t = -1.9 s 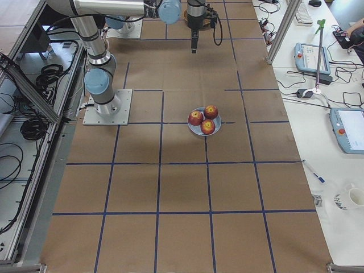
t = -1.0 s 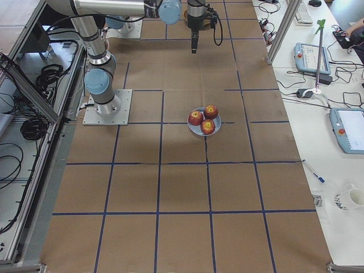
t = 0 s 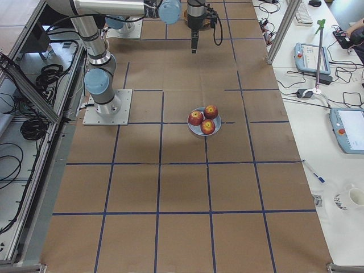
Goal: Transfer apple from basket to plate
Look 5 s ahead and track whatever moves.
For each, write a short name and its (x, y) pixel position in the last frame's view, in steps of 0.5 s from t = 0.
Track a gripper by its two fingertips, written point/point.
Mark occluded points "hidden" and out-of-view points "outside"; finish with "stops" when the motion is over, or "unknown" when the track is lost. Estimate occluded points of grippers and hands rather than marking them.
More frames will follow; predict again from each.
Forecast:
robot's left gripper: outside outside outside (204, 1)/(202, 7) (207, 5)/(204, 11) (207, 12)/(204, 17) (204, 16)/(201, 21) (203, 18)/(201, 23) (203, 20)/(201, 23) (206, 16)/(205, 19) (209, 26)/(208, 30)

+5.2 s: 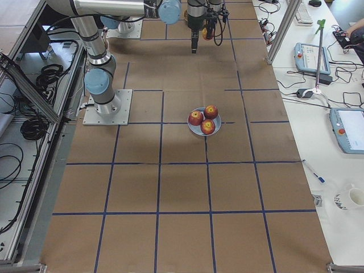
red-yellow apple: (208, 34) (206, 45) (205, 52) (204, 54) stops
robot's left gripper: (209, 34)/(209, 39) (208, 49)/(207, 53) (207, 53)/(206, 58) (206, 55)/(205, 60) (206, 56)/(205, 61) (206, 53)/(204, 61) (207, 48)/(205, 56) (205, 26)/(202, 34) outside outside outside
robot's right gripper: (195, 42)/(194, 53) (195, 42)/(194, 53) (195, 42)/(194, 53) (195, 42)/(194, 53) (195, 42)/(194, 53) (195, 42)/(194, 53) (195, 42)/(194, 53) (195, 42)/(194, 53) (195, 40)/(194, 52) (199, 33)/(198, 43) (201, 29)/(200, 39)

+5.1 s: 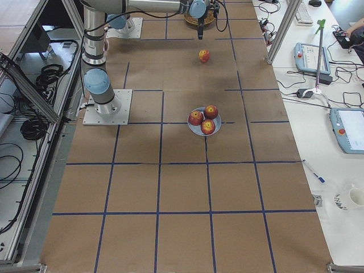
red-yellow apple: (204, 56) (204, 56) (204, 56) (204, 56) (208, 52) (212, 50) (211, 71) (210, 92) (209, 108) (208, 112) (207, 112)
robot's right gripper: (201, 30)/(200, 40) (204, 40)/(204, 49) (206, 49)/(207, 58) (204, 54)/(204, 62) (205, 55)/(205, 61) (212, 49)/(212, 54) (215, 60)/(216, 66) (209, 91)/(212, 99) (206, 108)/(209, 116) (205, 111)/(208, 119) (204, 109)/(208, 120)

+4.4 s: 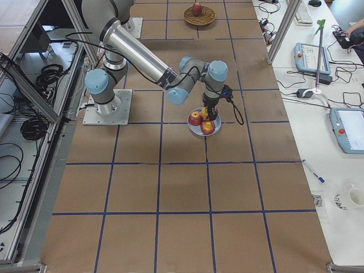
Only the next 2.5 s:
robot's right gripper: (206, 111)/(208, 119) (204, 110)/(207, 119) (209, 102)/(214, 115) (211, 71)/(215, 83) (198, 45)/(200, 57) (192, 43)/(193, 55)

